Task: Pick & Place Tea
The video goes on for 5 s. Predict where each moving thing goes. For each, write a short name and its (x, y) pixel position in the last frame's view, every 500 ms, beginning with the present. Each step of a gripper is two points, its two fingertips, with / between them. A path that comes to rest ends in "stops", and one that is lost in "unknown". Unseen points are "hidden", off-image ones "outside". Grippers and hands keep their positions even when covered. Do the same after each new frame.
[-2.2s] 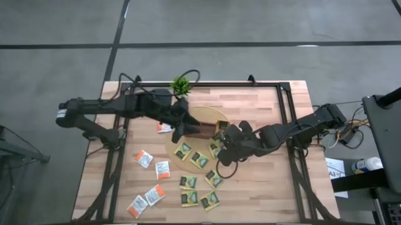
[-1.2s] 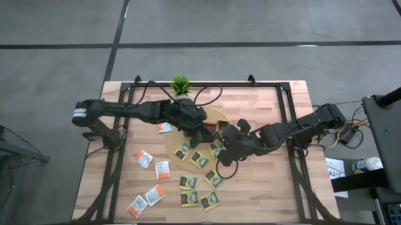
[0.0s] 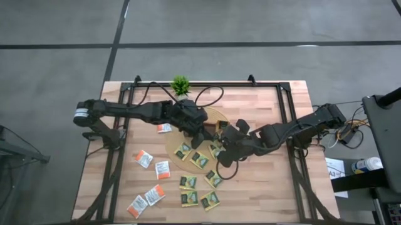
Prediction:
green tea bag: (217, 140) (217, 138) (211, 126) (207, 123) stops
robot's left gripper: (213, 138)/(213, 138) (211, 135)/(211, 135) (205, 123)/(205, 123) (203, 120)/(203, 120) (205, 121)/(205, 121) (205, 122)/(205, 122) (205, 122)/(205, 122) (205, 121)/(205, 121) (204, 120)/(204, 120) (203, 116)/(203, 120) (203, 108)/(203, 114)
robot's right gripper: (219, 140)/(219, 140) (218, 146)/(222, 139) (227, 139)/(231, 131) (230, 137)/(233, 129) (228, 139)/(232, 131) stops

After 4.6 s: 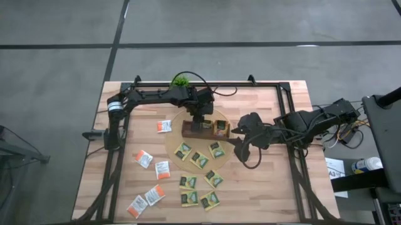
robot's left gripper: (203, 114)/(203, 119) (202, 108)/(203, 113) (199, 110)/(199, 116) (194, 123)/(194, 130) (190, 138)/(190, 145) (187, 145)/(187, 152) (184, 143)/(184, 150) stops
robot's right gripper: (227, 140)/(231, 132) (227, 141)/(230, 132) (226, 149)/(229, 140) (217, 170)/(219, 160) (218, 175)/(220, 166) (217, 184)/(222, 178) (213, 182)/(220, 177) (214, 183)/(220, 177) (218, 181)/(224, 175) (216, 179)/(218, 177) (215, 172)/(215, 172)

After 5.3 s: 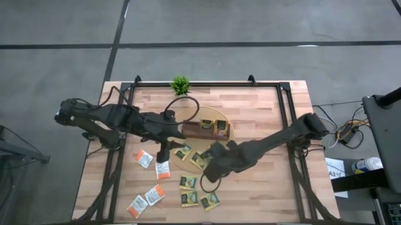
green tea bag: (208, 157) (207, 149) (204, 145) (204, 143) (203, 142) (203, 142) (203, 140) (204, 134) (205, 128) stops
robot's left gripper: (186, 138)/(186, 145) (191, 130)/(191, 136) (195, 134)/(196, 140) (196, 135)/(197, 141) (199, 140)/(200, 146) (201, 141)/(201, 143) (201, 140)/(201, 140) (202, 131)/(202, 131) (201, 127)/(201, 127) stops
robot's right gripper: (212, 160)/(212, 160) (212, 149)/(212, 149) (210, 142)/(210, 142) (209, 141)/(209, 141) (207, 139)/(207, 139) (207, 139)/(208, 139) (207, 142)/(208, 140) (214, 137)/(219, 128) (225, 134)/(229, 126) stops

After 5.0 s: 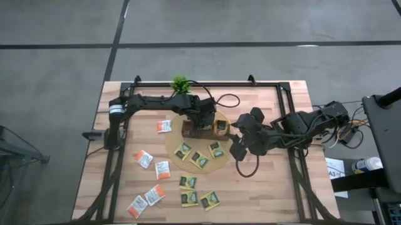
robot's left gripper: (203, 125)/(203, 125) (205, 123)/(204, 126) (201, 120)/(201, 126) (198, 118)/(199, 124) (192, 118)/(192, 124) (183, 118)/(183, 124) stops
robot's right gripper: (226, 134)/(231, 125) (226, 134)/(231, 125) (226, 135)/(231, 126) (224, 145)/(229, 138) (214, 148)/(221, 143) (214, 153)/(221, 149) (217, 154)/(223, 150) (218, 153)/(224, 148) (220, 153)/(225, 148) (218, 155)/(223, 151) (220, 152)/(220, 152)

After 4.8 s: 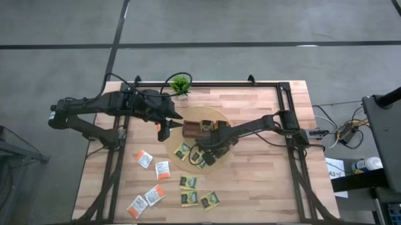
green tea bag: hidden hidden hidden hidden hidden hidden (207, 138) (206, 134) (203, 130) stops
robot's left gripper: (182, 118)/(183, 124) (183, 118)/(183, 124) (183, 118)/(183, 124) (183, 118)/(183, 124) (183, 118)/(184, 124) (183, 118)/(184, 124) (184, 118)/(184, 124) (188, 123)/(188, 129) (192, 123)/(193, 128) (192, 116)/(195, 120) (198, 122)/(200, 126)
robot's right gripper: (220, 153)/(221, 153) (220, 148)/(220, 148) (218, 150)/(219, 149) (217, 152)/(223, 148) (218, 152)/(219, 151) (214, 149)/(214, 149) (213, 143)/(213, 143) (211, 136)/(211, 136) (208, 128)/(208, 128) stops

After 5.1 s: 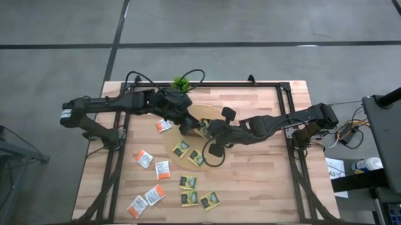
robot's right gripper: (208, 129)/(208, 129) (209, 129)/(209, 129) (209, 129)/(209, 129) (207, 136)/(208, 133) (209, 135)/(212, 125) (221, 134)/(223, 123) (222, 136)/(226, 125) stops

